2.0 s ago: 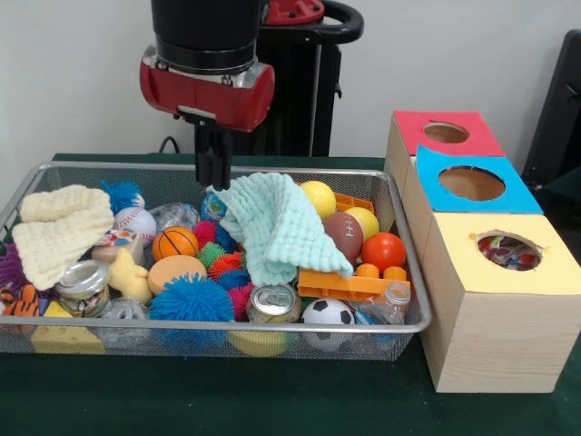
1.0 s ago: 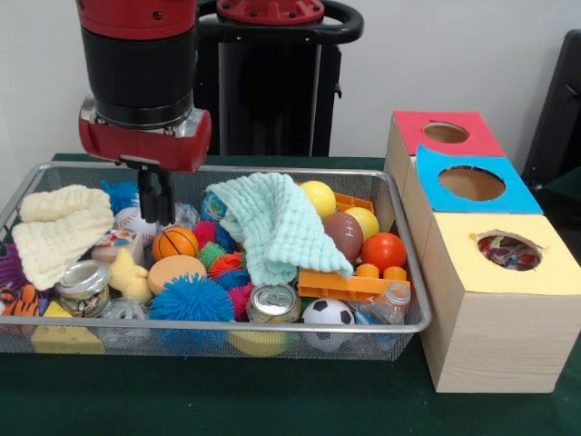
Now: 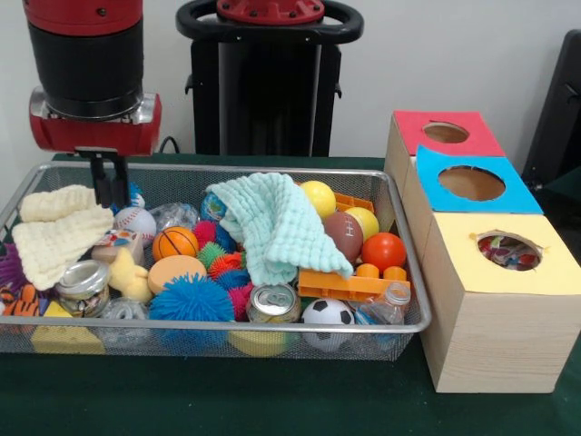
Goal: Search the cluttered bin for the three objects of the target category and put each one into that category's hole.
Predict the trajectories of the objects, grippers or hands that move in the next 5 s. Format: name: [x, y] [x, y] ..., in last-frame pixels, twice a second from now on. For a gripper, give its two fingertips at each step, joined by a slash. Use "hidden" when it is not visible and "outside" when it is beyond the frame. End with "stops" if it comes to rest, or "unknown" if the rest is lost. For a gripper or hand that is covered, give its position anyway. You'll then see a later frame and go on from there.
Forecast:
cream quilted cloth: [62, 232] [62, 232] [62, 232] [62, 232] [62, 232] [62, 232] [62, 232] [62, 232] [62, 229] [68, 220] [79, 216]
gripper: [110, 207]/[110, 207] [64, 201]/[23, 200] [47, 199]/[1, 197] [54, 203]/[11, 202] [75, 221]/[35, 221] [99, 230]/[61, 232] [107, 230]/[71, 233] [105, 224]/[69, 226] [83, 215]/[49, 216] [93, 224]/[61, 226] [98, 227]/[83, 228]

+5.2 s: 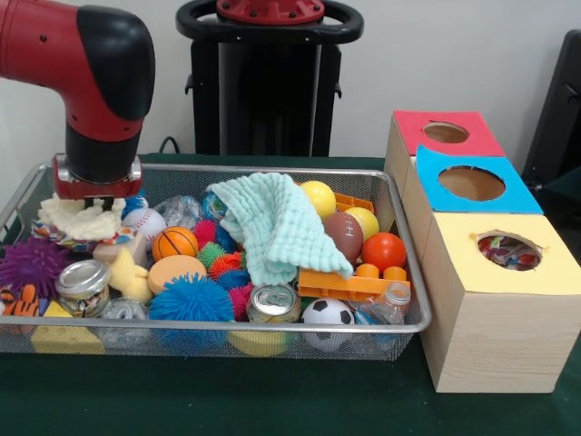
cream quilted cloth: [82, 217] [102, 212] [151, 200] [202, 215] [223, 251] stops
gripper: [94, 226]/[94, 226] [111, 204]/[111, 204] [164, 188]/[164, 188] [219, 193]/[219, 193] [258, 202]/[224, 207] [240, 202]/[203, 205] [183, 202]/[142, 201] [126, 198]/[86, 195] [89, 202]/[51, 198] [70, 207]/[34, 204] [73, 214]/[37, 212]

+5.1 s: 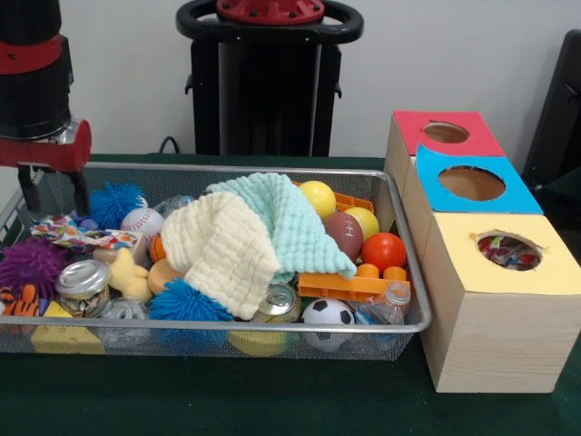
multicolored polka-dot cloth: [79, 234] [79, 234] [79, 234] [77, 232] [74, 230] [67, 232] [58, 235] [57, 237] [62, 238] [75, 231] [119, 206]
gripper: [74, 215]/[39, 213] [90, 223]/[55, 222] [113, 240]/[78, 239] [120, 230]/[87, 228] [107, 219]/[74, 216] [87, 232]/[54, 227] [66, 244]/[33, 239] [71, 249]/[38, 244] [58, 250]/[58, 250] [81, 234]/[81, 234] [127, 190]/[127, 190]

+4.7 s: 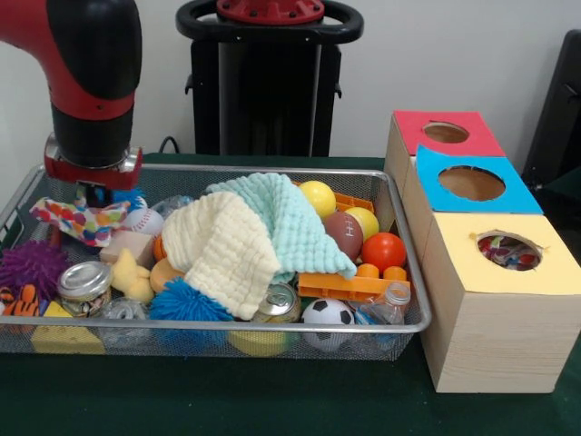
multicolored polka-dot cloth: [83, 220] [144, 198] [215, 192] [326, 189] [409, 201] [456, 223] [479, 238] [487, 241] [495, 240] [511, 244] [520, 248]
gripper: [103, 209]/[103, 209] [153, 182]/[153, 182] [238, 177]/[238, 177] [339, 172]/[339, 172] [420, 189]/[420, 189] [461, 216]/[461, 216] [489, 234]/[489, 234] [500, 234]/[500, 234] [526, 225]/[526, 225] [547, 227]/[547, 227] [545, 243]/[545, 243]

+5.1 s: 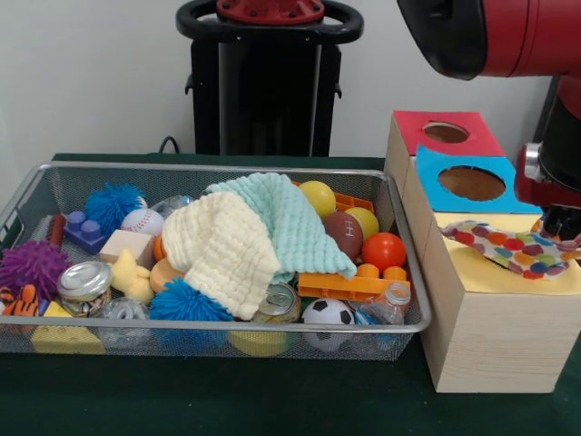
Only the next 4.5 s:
multicolored polka-dot cloth: [519, 248] [515, 250] [508, 243] [517, 223] [532, 211] [551, 206] [558, 191] [545, 203] [545, 218] [542, 238]
gripper: [544, 243]/[544, 243] [523, 235]/[523, 235] [511, 219]/[511, 219] [509, 193]/[509, 193] [530, 181]/[530, 181] [553, 178]/[553, 178] [560, 161]/[560, 161] [545, 178]/[545, 178] [548, 223]/[548, 223] [548, 237]/[548, 237]

